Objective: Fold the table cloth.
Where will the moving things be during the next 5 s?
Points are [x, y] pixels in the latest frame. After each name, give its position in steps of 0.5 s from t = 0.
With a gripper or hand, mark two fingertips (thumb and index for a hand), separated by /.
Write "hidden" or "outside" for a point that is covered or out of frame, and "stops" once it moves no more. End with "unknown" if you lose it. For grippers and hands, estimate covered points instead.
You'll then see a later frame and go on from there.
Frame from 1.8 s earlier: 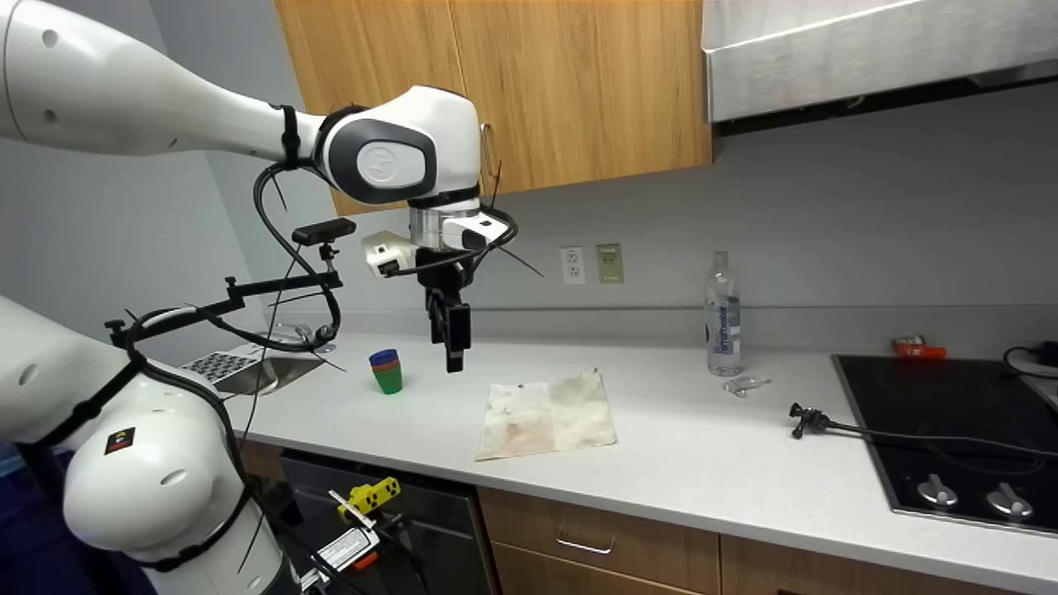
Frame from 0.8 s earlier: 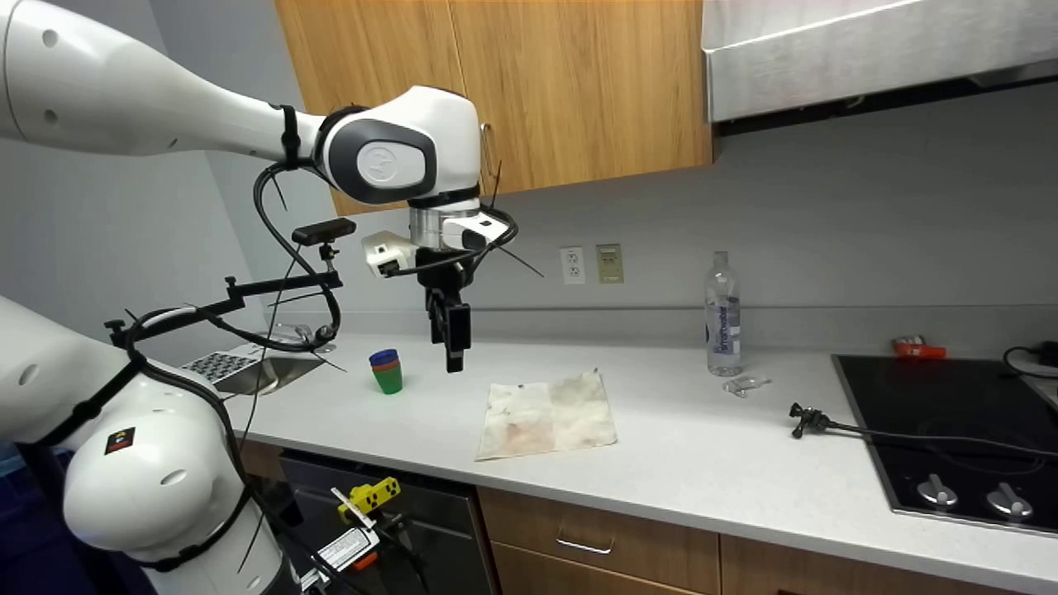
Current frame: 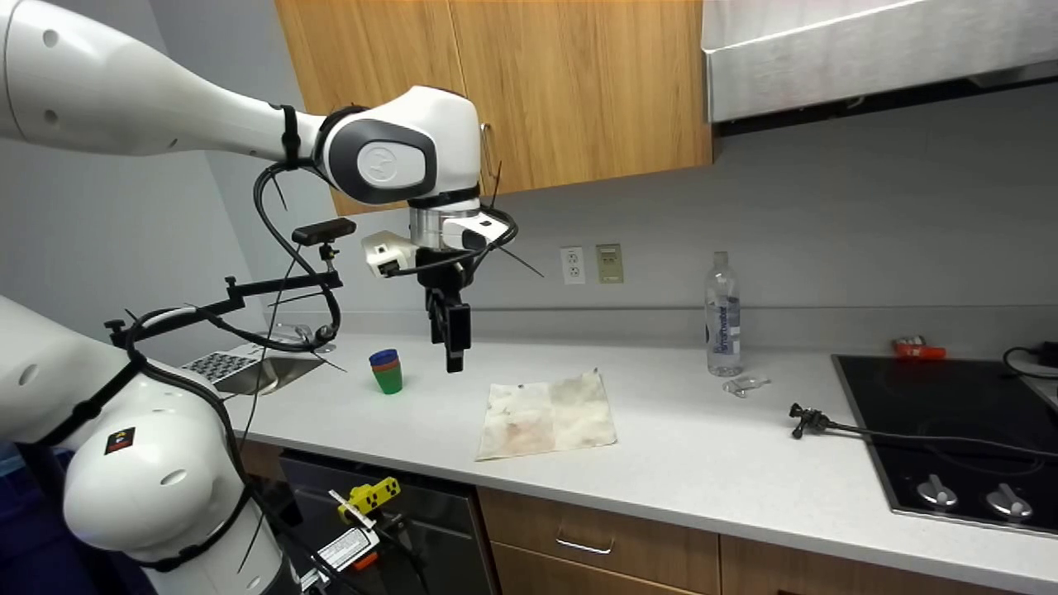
gripper: [456, 370]/[441, 345] [456, 371]/[441, 345] [458, 370]/[443, 345] [458, 371]/[443, 346] [465, 371]/[447, 346] [506, 398]/[485, 372] [507, 394]/[485, 370] [522, 381]/[494, 364] [525, 381]/[496, 366] [560, 382]/[532, 364] [588, 395]/[559, 375]

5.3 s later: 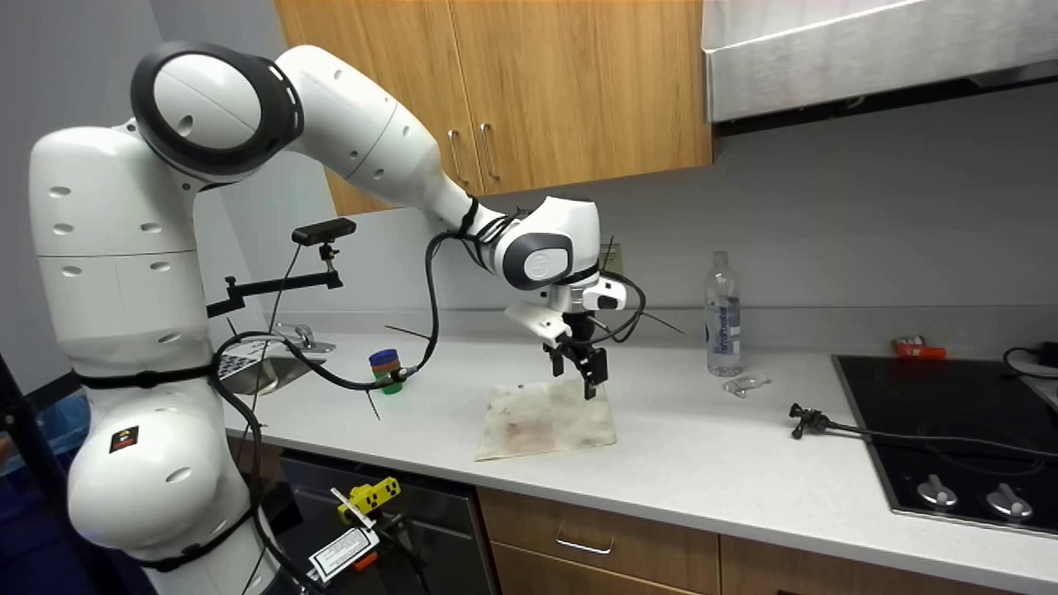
human hand: outside [46, 469]/[76, 451] outside [10, 484]/[33, 478] [21, 491]/[59, 469] [23, 498]/[66, 470] [23, 502]/[66, 474] [23, 501]/[66, 473] [23, 481]/[64, 456] [5, 448]/[23, 441] [24, 403]/[49, 390]
gripper: [590, 397]/[560, 377] [607, 423]/[577, 405] [616, 428]/[582, 412] [615, 430]/[582, 414] [620, 435]/[586, 420] [626, 439]/[591, 425] [627, 444]/[594, 431] [625, 441]/[602, 432] [616, 434]/[614, 434] [615, 423]/[613, 422] [581, 406]/[580, 405]

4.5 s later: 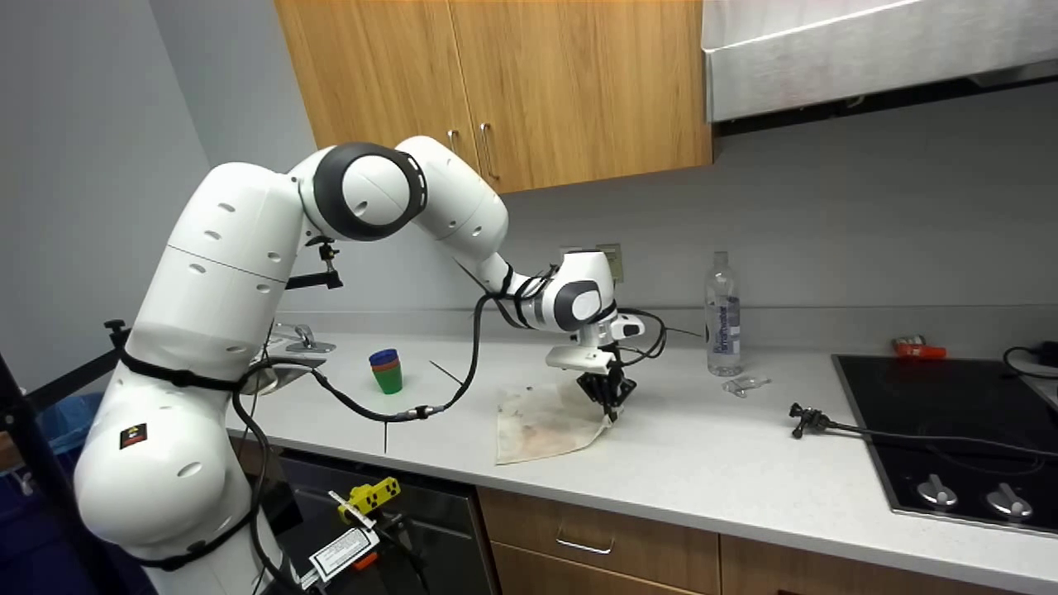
stained white cloth: [554, 416] [549, 416] [546, 415] [542, 413] [539, 411] stops
human hand: [3, 446]/[20, 440] [25, 400]/[51, 387] [30, 387]/[58, 373] [33, 377]/[64, 362] [37, 368]/[70, 351] [42, 364]/[75, 347] [47, 364]/[80, 348] [52, 365]/[85, 348] [51, 363]/[83, 348] [34, 354]/[66, 337] [20, 338]/[57, 328]
gripper: [614, 421]/[612, 421] [579, 405]/[577, 405] [559, 403]/[558, 403] [550, 398]/[549, 398] [536, 392]/[535, 392] [528, 391]/[527, 391] [520, 396]/[519, 396] [520, 396]/[519, 396] [524, 392]/[523, 392] [521, 392]/[519, 392] [518, 388]/[498, 386]

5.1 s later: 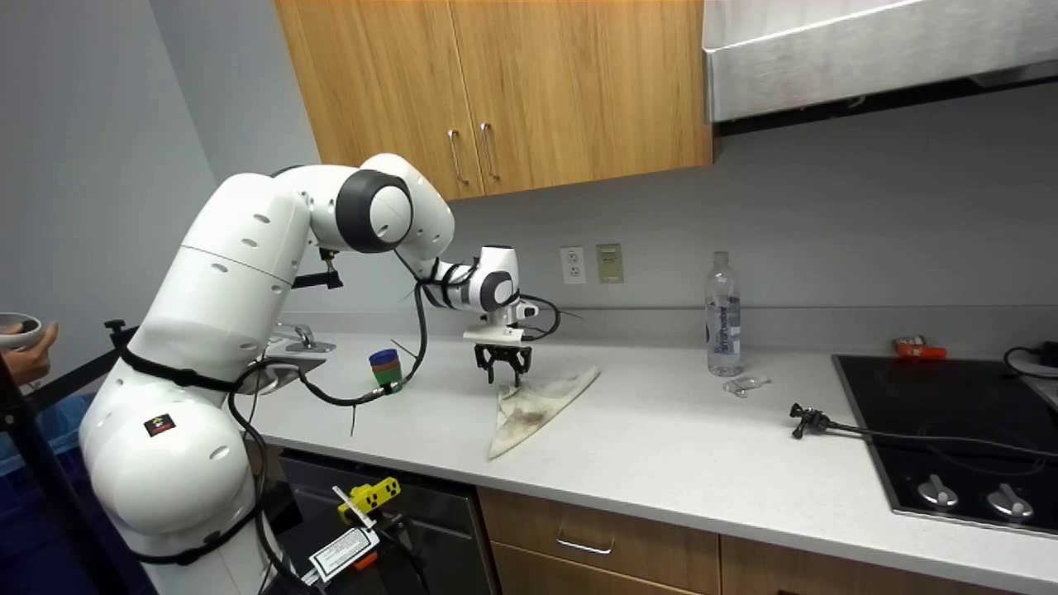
human hand: [17, 334]/[55, 326] [19, 344]/[56, 341] [14, 346]/[50, 343] [5, 344]/[31, 337] outside outside outside outside outside outside outside
gripper: [518, 385]/[494, 383] [521, 384]/[488, 381] [516, 401]/[483, 395] [500, 397]/[469, 391] [505, 402]/[472, 399] [514, 401]/[477, 401] [525, 415]/[487, 413] [529, 427]/[492, 422] [528, 430]/[491, 424] [519, 447]/[485, 440] [509, 456]/[489, 452]

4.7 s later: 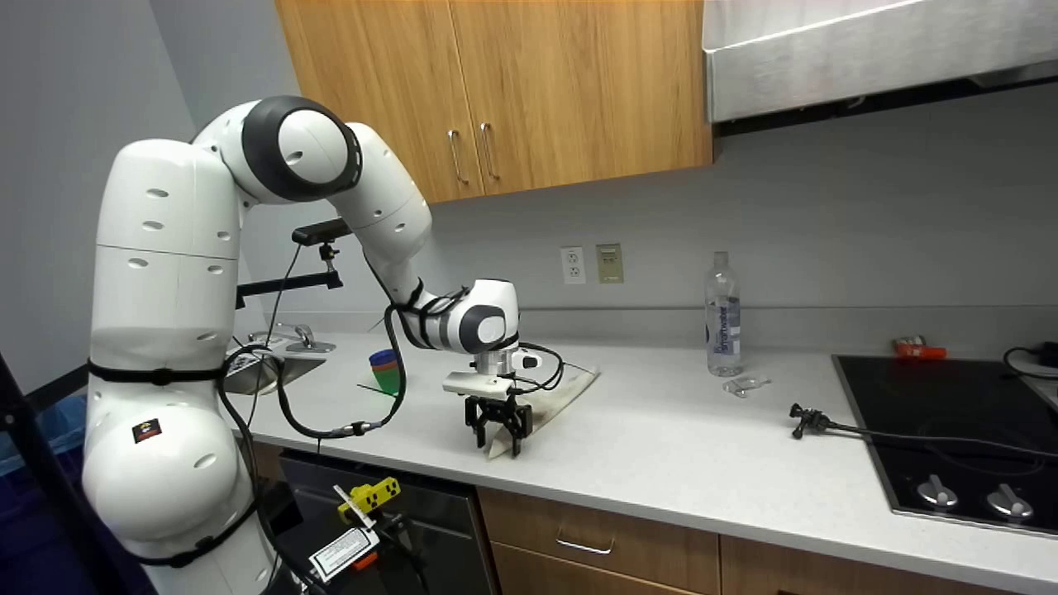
gripper: [516, 453]/[484, 446] [505, 455]/[492, 452] [498, 454]/[497, 454] [476, 475]/[475, 475] [472, 483]/[471, 483] [492, 422]/[491, 422] [511, 410]/[510, 410] [540, 413]/[538, 413] [552, 403]/[551, 403] [561, 399]/[545, 398] [567, 392]/[535, 391]

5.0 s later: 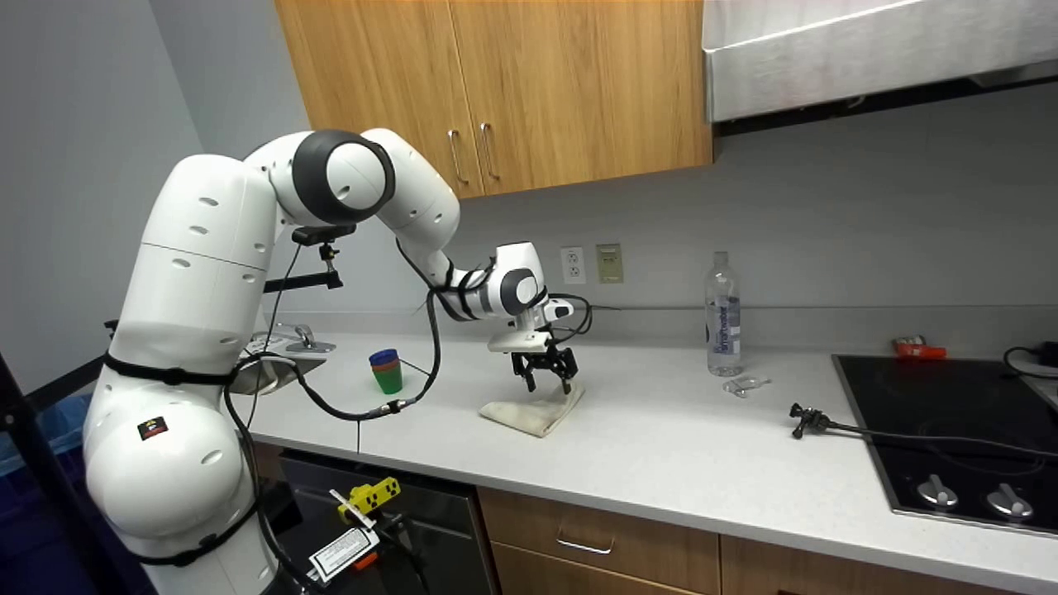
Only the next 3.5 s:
gripper: [567, 392]/[535, 391] [544, 386]/[510, 383] [532, 380]/[497, 379] [514, 360]/[479, 362] [500, 339]/[466, 344] stops

